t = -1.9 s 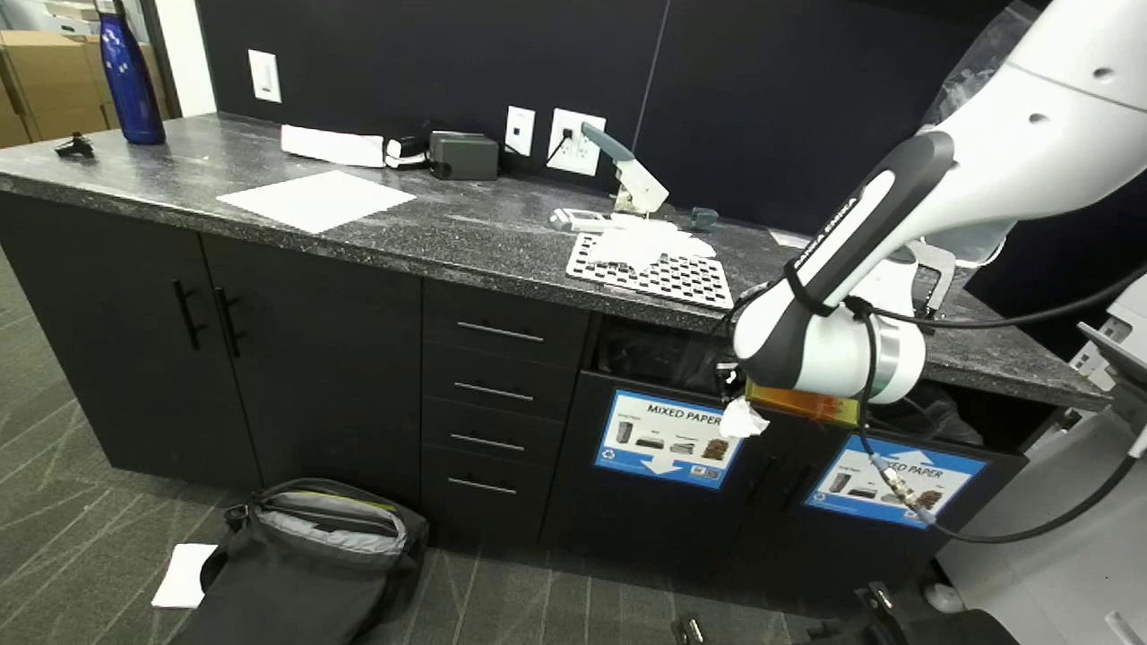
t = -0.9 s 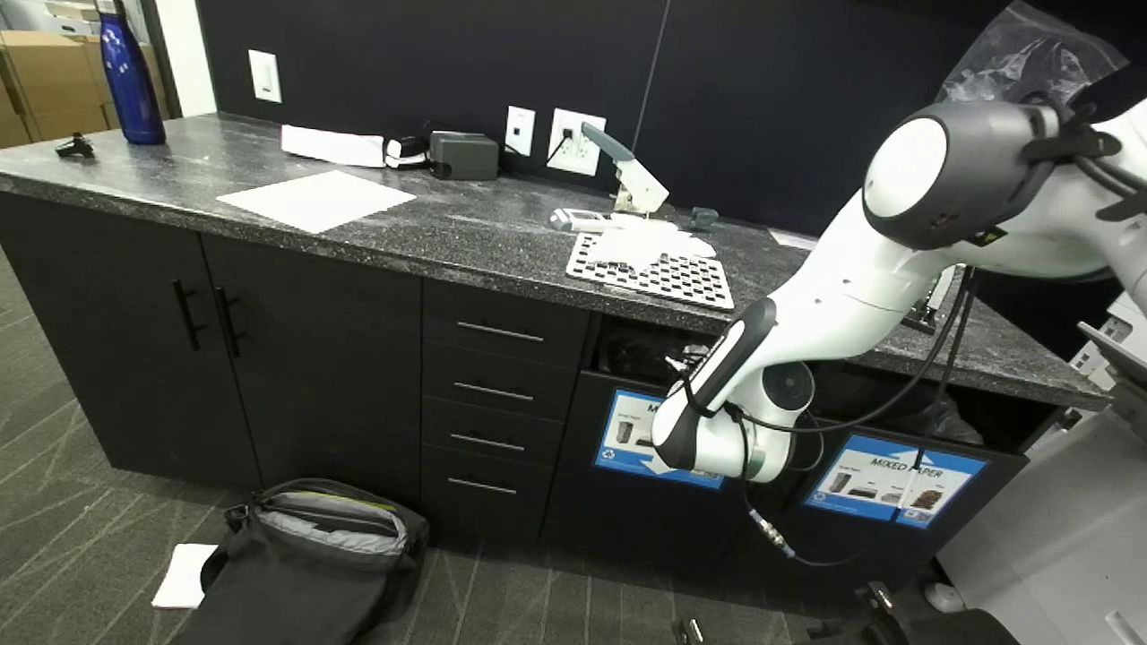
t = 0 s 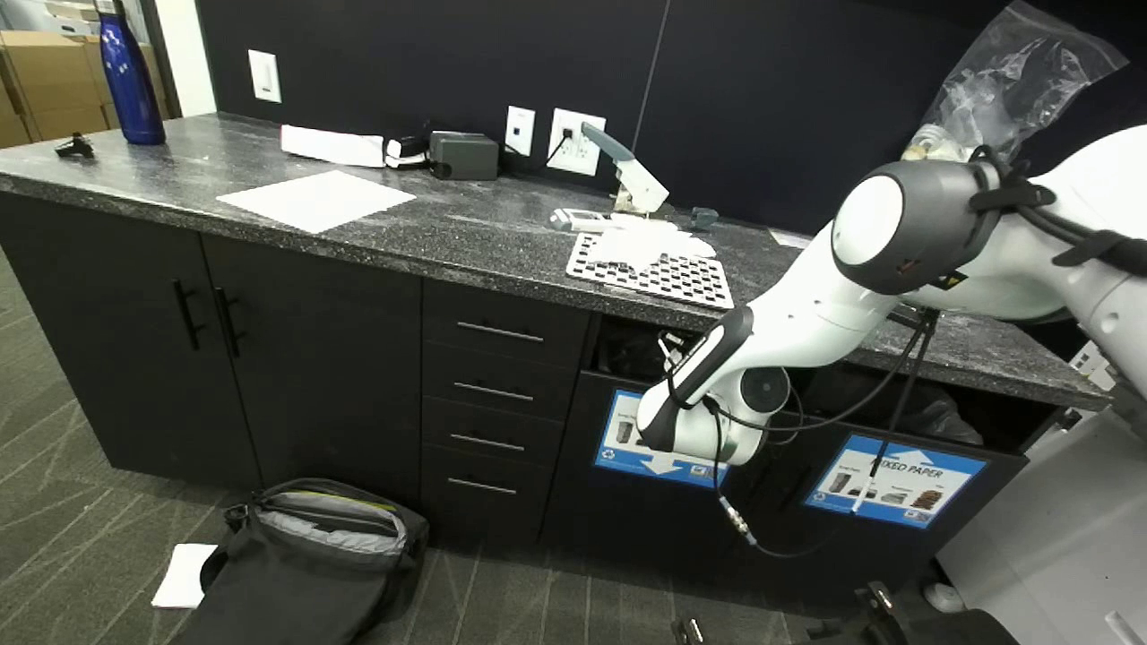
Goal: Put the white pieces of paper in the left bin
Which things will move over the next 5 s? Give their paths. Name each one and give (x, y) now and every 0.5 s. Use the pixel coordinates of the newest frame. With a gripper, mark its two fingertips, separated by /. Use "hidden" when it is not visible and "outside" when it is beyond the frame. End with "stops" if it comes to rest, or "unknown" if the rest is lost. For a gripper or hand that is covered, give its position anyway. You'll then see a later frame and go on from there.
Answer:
gripper: (679, 343)/(674, 340) (680, 345)/(668, 338) (688, 365)/(656, 351) (697, 373)/(657, 363) (690, 389)/(646, 383) (721, 366)/(672, 361) (753, 254)/(703, 245) (741, 237)/(696, 220) (716, 251)/(678, 228) (701, 253)/(669, 227) (692, 259)/(662, 234)

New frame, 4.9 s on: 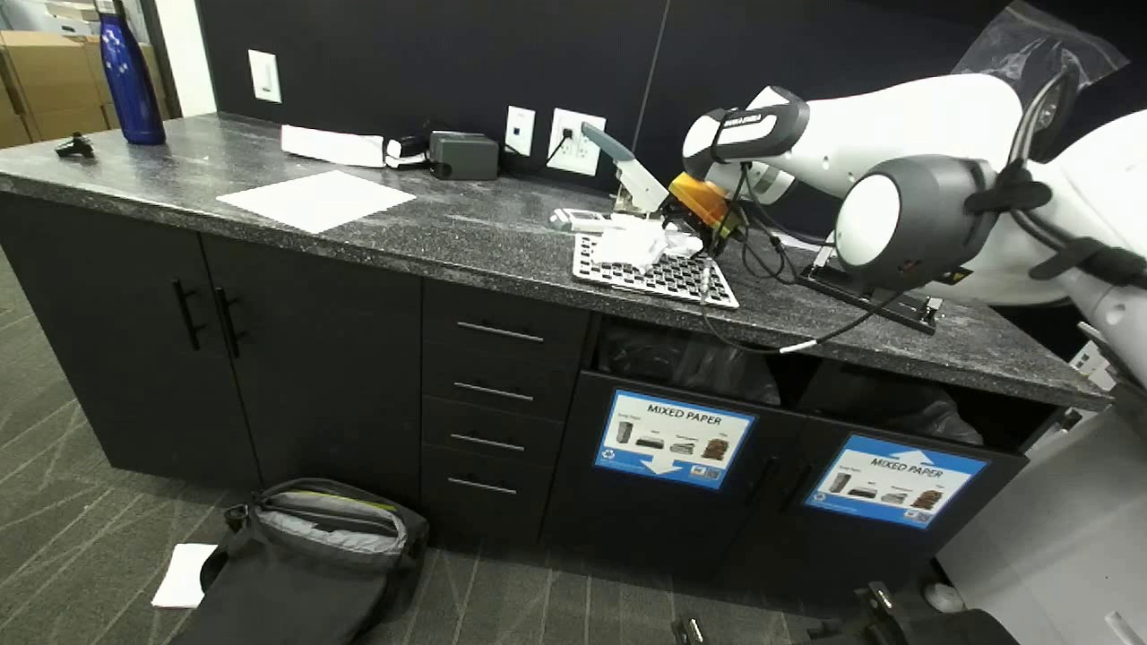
crumpled white paper: (668, 238) (665, 235) (667, 233) (671, 234) (677, 235) (677, 235) (677, 235) (680, 236) (685, 239) (692, 243) (695, 244)
gripper: (694, 259)/(663, 233) (685, 259)/(666, 244) (678, 247)/(675, 245) (681, 233)/(676, 230) (678, 214)/(672, 210) (675, 250)/(650, 239) (673, 255)/(634, 242) (677, 241)/(638, 229) (695, 238)/(657, 225) (710, 252)/(672, 239) (714, 257)/(676, 246)

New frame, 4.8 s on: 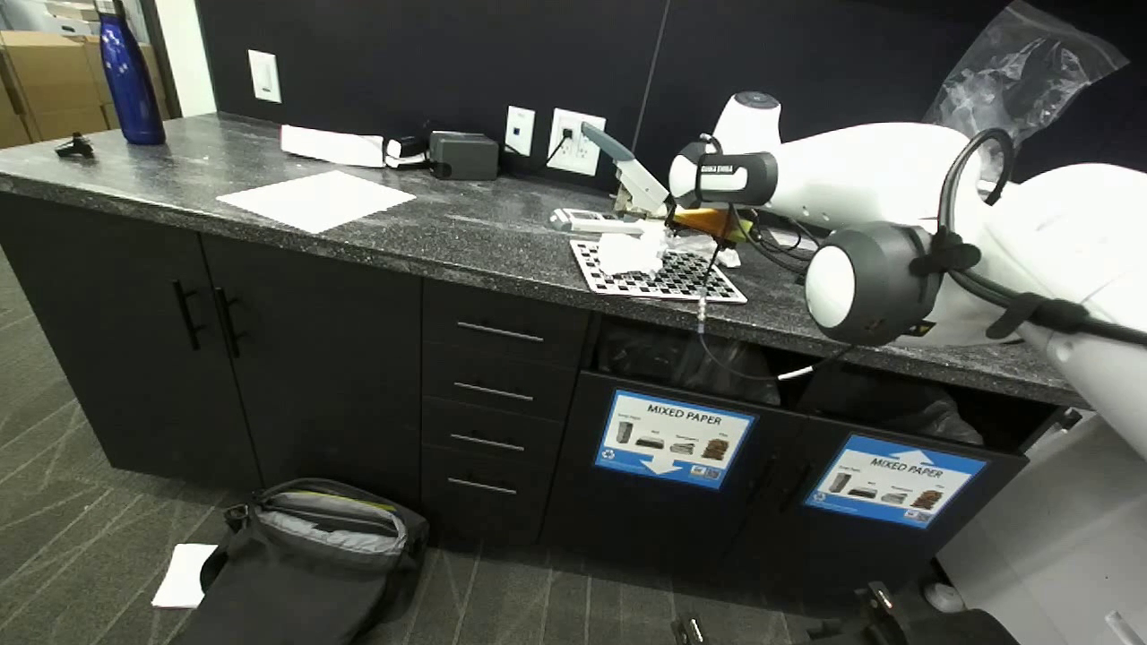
crumpled white paper: (697, 245) (693, 243) (688, 240) (720, 220) (760, 210) (804, 202) (815, 221) (854, 246) (904, 264) (934, 282) (964, 321)
gripper: (714, 254)/(676, 242) (710, 260)/(683, 252) (701, 258)/(695, 256) (731, 227)/(726, 226) (774, 215)/(769, 214) (826, 199)/(819, 200) (832, 231)/(825, 231) (874, 253)/(866, 253) (943, 252)/(936, 255) (967, 264)/(962, 266) (991, 325)/(986, 324)

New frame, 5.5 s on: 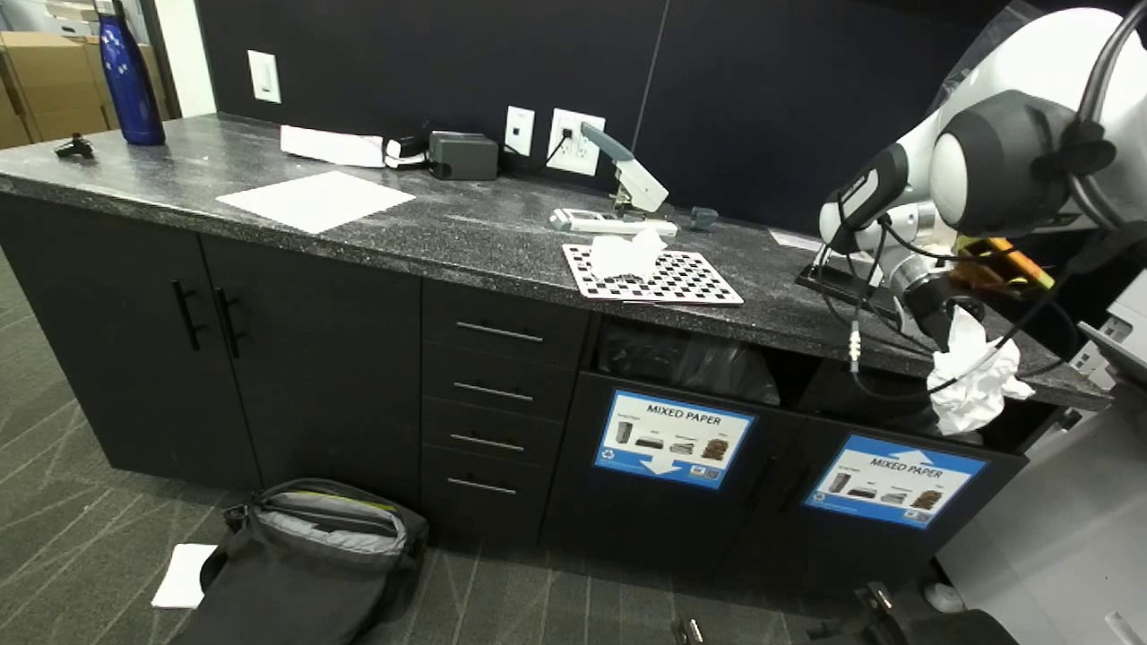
crumpled white paper: (973, 376) (903, 390) (821, 434) (753, 481) (714, 491) (698, 409) (711, 347) (724, 354) (715, 371) stops
gripper: (1006, 391)/(1000, 387) (932, 416)/(928, 411) (839, 454)/(835, 452) (767, 493)/(762, 493) (719, 511)/(712, 510) (705, 414)/(699, 413) (718, 347)/(712, 344) (742, 364)/(736, 361) (734, 385)/(728, 382) (729, 362)/(724, 359) (726, 385)/(721, 383)

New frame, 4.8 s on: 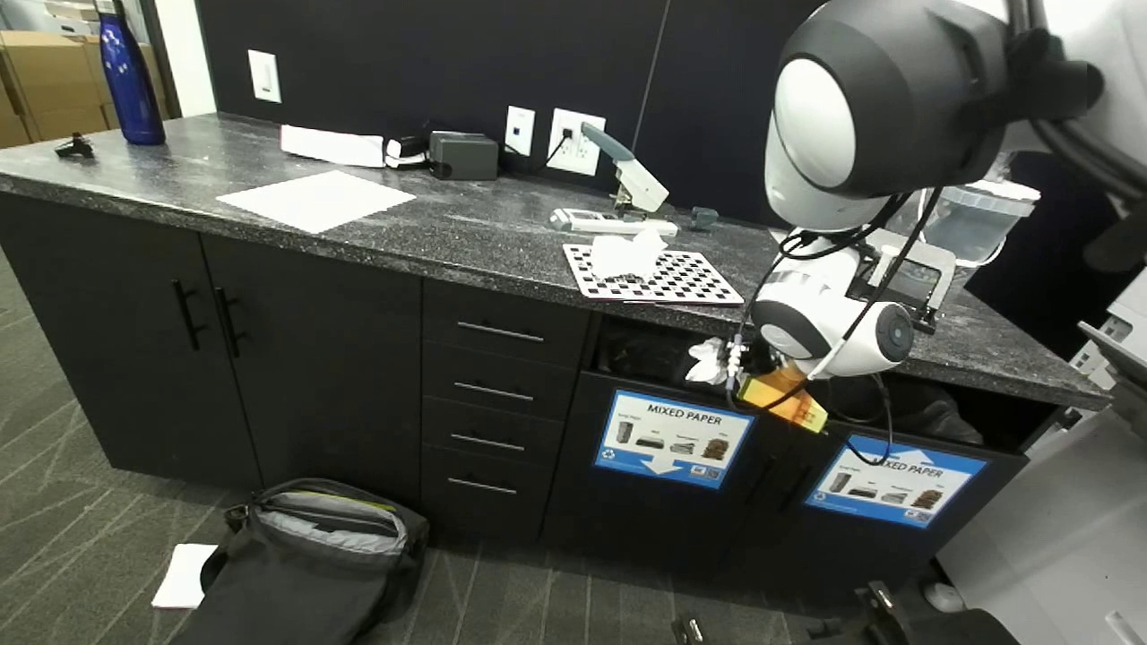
gripper: (730, 368)/(725, 366) (715, 386)/(710, 383) (714, 370)/(709, 368) (730, 382)/(710, 373) (749, 382)/(714, 369) (765, 381)/(727, 376) (728, 461)/(684, 463) (708, 466)/(659, 486) (712, 464)/(672, 506) (721, 367)/(674, 386) (708, 269)/(659, 264)

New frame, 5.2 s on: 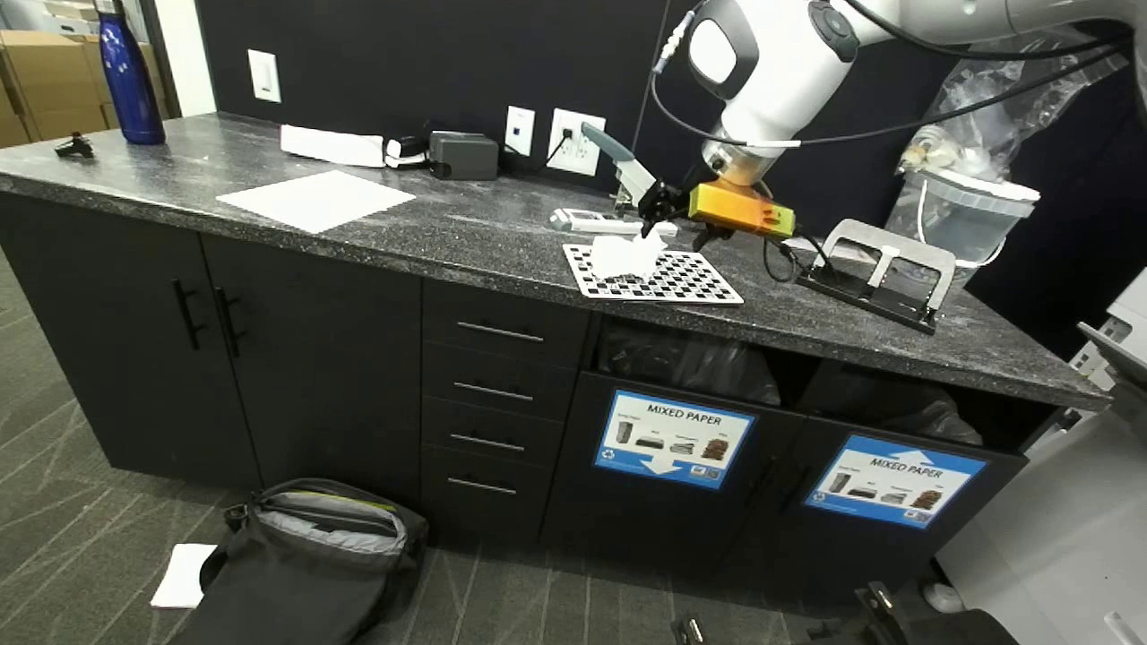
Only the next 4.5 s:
crumpled white paper: (625, 254) (626, 254) (627, 254) (642, 267) (660, 281) (680, 334) (701, 387) (764, 431) (759, 423) (759, 385)
gripper: (694, 247)/(646, 236) (665, 251)/(622, 236) (661, 262)/(625, 250) (655, 261)/(643, 258) (667, 283)/(664, 283) (679, 309)/(676, 310) (703, 389)/(699, 390) (766, 430)/(762, 430) (766, 420)/(762, 419) (763, 357)/(759, 355)

